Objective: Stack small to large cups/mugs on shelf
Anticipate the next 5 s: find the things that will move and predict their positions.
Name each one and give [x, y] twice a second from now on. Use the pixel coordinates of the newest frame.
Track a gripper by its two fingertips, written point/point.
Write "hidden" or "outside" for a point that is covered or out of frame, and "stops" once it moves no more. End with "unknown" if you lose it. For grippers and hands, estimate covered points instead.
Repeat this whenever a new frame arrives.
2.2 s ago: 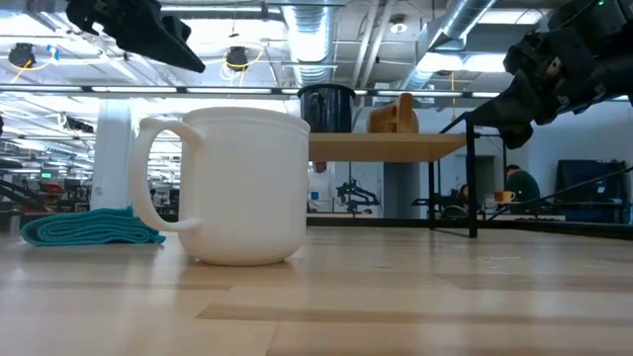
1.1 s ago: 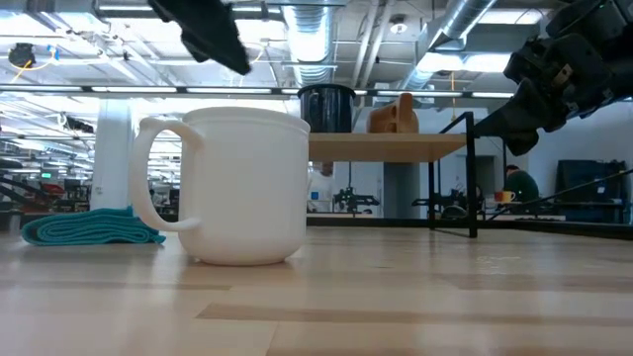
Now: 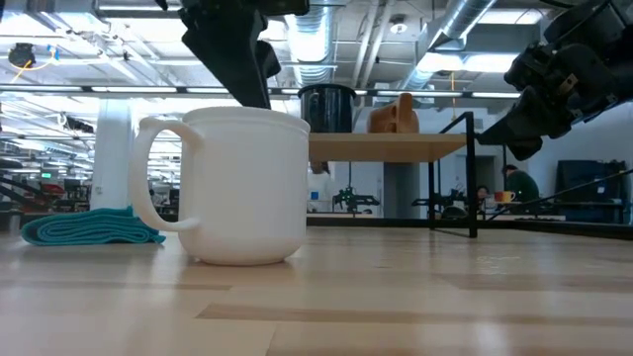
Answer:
white mug: [228, 186] [228, 186] [228, 186] [222, 184] [228, 152] [250, 84] [245, 28] [254, 93] [256, 108] stops
robot's left gripper: [269, 121]/[264, 115] [270, 129]/[263, 122] [267, 152]/[261, 148] [259, 175]/[256, 174] [257, 173]/[257, 173] [266, 49]/[266, 49] [243, 30]/[243, 30] [250, 92]/[250, 92] [251, 109]/[251, 109] stops

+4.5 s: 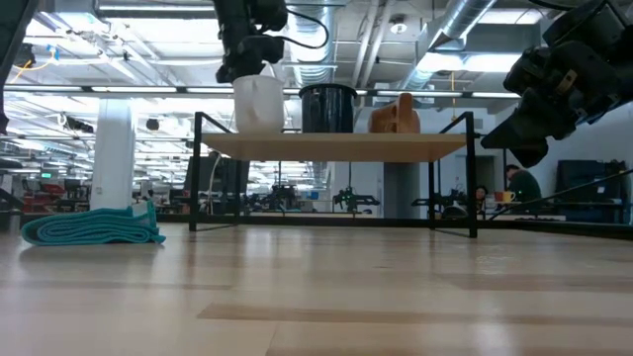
robot's left gripper: [254, 108]/[254, 108] [255, 108]/[255, 108] [255, 108]/[255, 108] [258, 117]/[258, 117] [254, 118]/[255, 117] [259, 117]/[260, 117] [257, 118]/[262, 116] [255, 115]/[260, 112] [259, 80]/[264, 77] [247, 31]/[249, 26] [207, 12]/[207, 12]
robot's right gripper: [482, 143]/[481, 145] [482, 143]/[481, 145] [482, 143]/[481, 144] [482, 143]/[481, 145] [482, 143]/[481, 145] [482, 143]/[481, 145] [482, 143]/[481, 145] [482, 143]/[481, 145] [482, 144]/[482, 145] [480, 140]/[479, 141] [476, 132]/[476, 133]

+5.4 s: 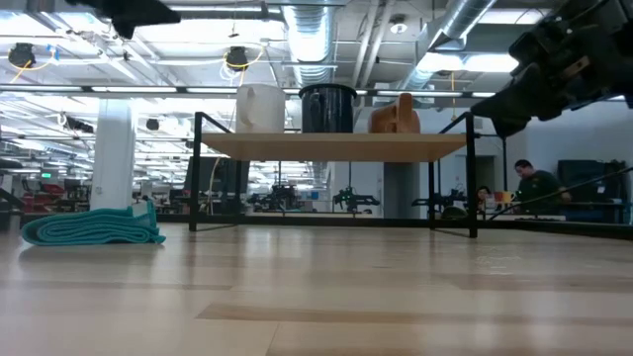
robot's left gripper: [183, 21]/[183, 21] [182, 60]/[182, 60] [163, 75]/[163, 75] [168, 86]/[168, 86] [167, 104]/[167, 104] [173, 110]/[173, 110] stops
robot's right gripper: [473, 110]/[473, 110] [467, 105]/[467, 105] [481, 97]/[480, 97] [486, 102]/[486, 102] stops

